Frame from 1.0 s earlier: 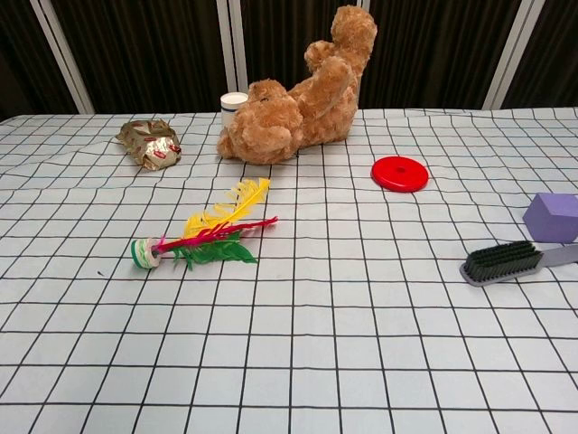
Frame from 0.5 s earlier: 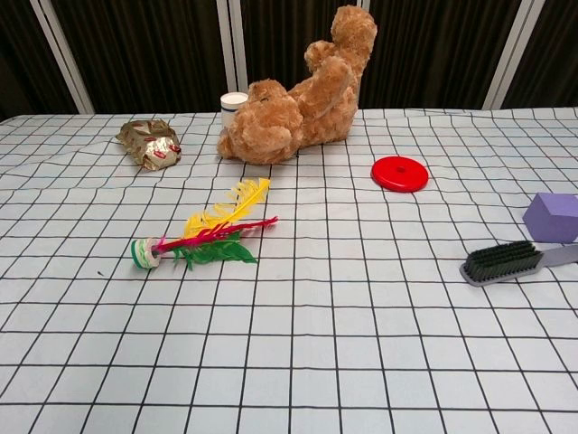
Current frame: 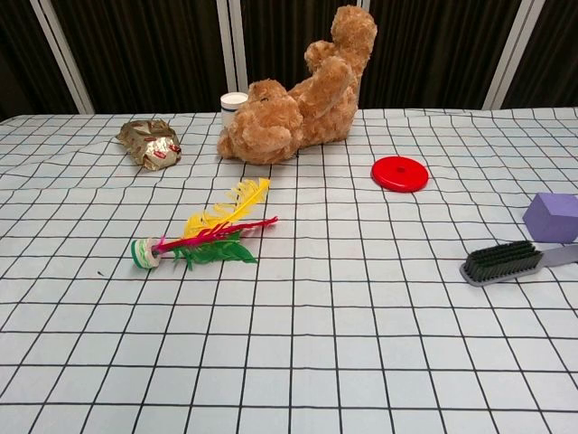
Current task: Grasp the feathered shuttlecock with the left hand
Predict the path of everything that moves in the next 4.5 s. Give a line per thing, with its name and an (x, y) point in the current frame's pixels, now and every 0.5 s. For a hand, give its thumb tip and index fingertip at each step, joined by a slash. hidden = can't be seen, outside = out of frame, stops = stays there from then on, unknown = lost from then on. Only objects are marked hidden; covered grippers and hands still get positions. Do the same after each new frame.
colorful feathered shuttlecock: (206, 232) (206, 232) (206, 232) (206, 232) (206, 232) (212, 219) (231, 186) (211, 195) (197, 195) (196, 190)
left robot hand: outside (119, 211)/(132, 169) (200, 236)/(205, 207) (220, 238)/(223, 214) (224, 234)/(224, 222) (222, 218)/(221, 212) (221, 184)/(219, 179) (200, 182)/(198, 176) (182, 184)/(180, 178) (175, 190)/(176, 184)

